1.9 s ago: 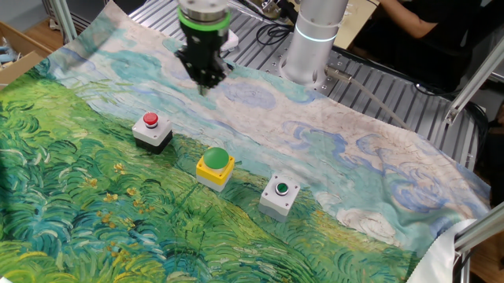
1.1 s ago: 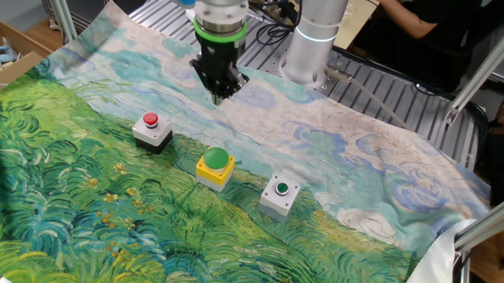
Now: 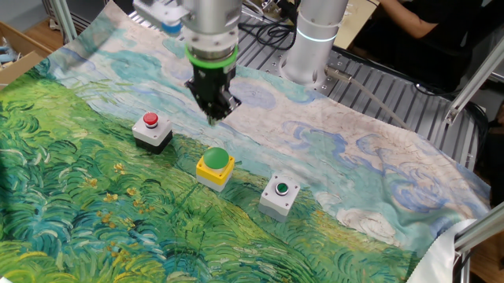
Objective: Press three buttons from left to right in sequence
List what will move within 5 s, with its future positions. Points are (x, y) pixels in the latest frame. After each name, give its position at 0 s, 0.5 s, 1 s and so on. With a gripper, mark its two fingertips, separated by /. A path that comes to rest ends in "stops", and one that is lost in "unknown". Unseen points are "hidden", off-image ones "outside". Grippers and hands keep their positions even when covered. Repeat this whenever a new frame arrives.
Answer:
gripper: (214, 121)/(214, 121) (212, 128)/(212, 128) (210, 136)/(210, 136) (209, 140)/(209, 140) stops

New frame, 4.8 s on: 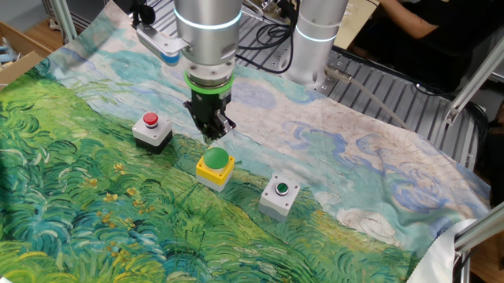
gripper: (210, 141)/(210, 141) (210, 141)/(210, 141) (210, 140)/(210, 140) (210, 140)/(210, 140) (211, 140)/(211, 140) (227, 140)/(227, 140) (225, 143)/(225, 143) (222, 146)/(222, 146) (218, 153)/(218, 153) stops

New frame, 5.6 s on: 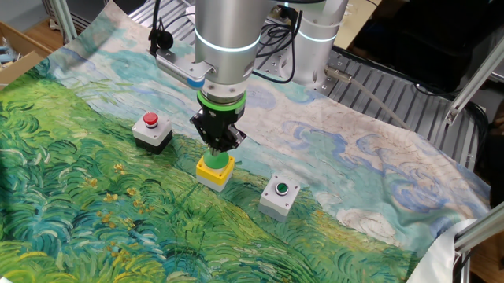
gripper: (217, 152)/(217, 152) (217, 153)/(217, 153) (217, 152)/(217, 152) (217, 152)/(217, 152) (217, 152)/(217, 152) (217, 152)/(217, 152) (214, 158)/(214, 158) (215, 152)/(215, 152) (220, 141)/(220, 141) (223, 137)/(223, 137) (223, 136)/(223, 136)

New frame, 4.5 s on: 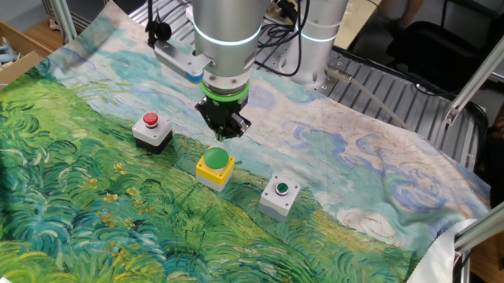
gripper: (223, 137)/(223, 137) (223, 136)/(223, 136) (223, 137)/(223, 137) (223, 137)/(223, 137) (223, 138)/(223, 138) (223, 138)/(223, 138) (224, 137)/(224, 137) (223, 137)/(223, 137) (224, 138)/(224, 138) (227, 138)/(227, 138) (243, 138)/(243, 138)

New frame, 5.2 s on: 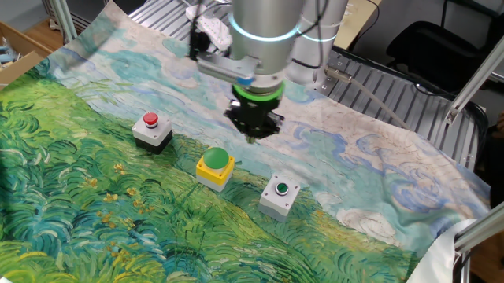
gripper: (253, 139)/(253, 139) (293, 140)/(293, 140) (305, 143)/(305, 143) (303, 156)/(303, 156) (299, 163)/(299, 163) (287, 171)/(287, 171) (286, 177)/(286, 177) (287, 179)/(287, 179) (287, 180)/(287, 180) (288, 184)/(288, 184) (286, 185)/(286, 185)

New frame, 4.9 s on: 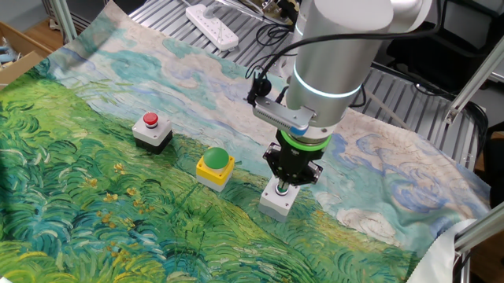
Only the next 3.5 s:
gripper: (287, 184)/(287, 184) (286, 187)/(286, 187) (285, 189)/(285, 189) (289, 163)/(289, 163) (288, 158)/(288, 158) (275, 138)/(275, 138) (267, 123)/(267, 123) (267, 125)/(267, 125)

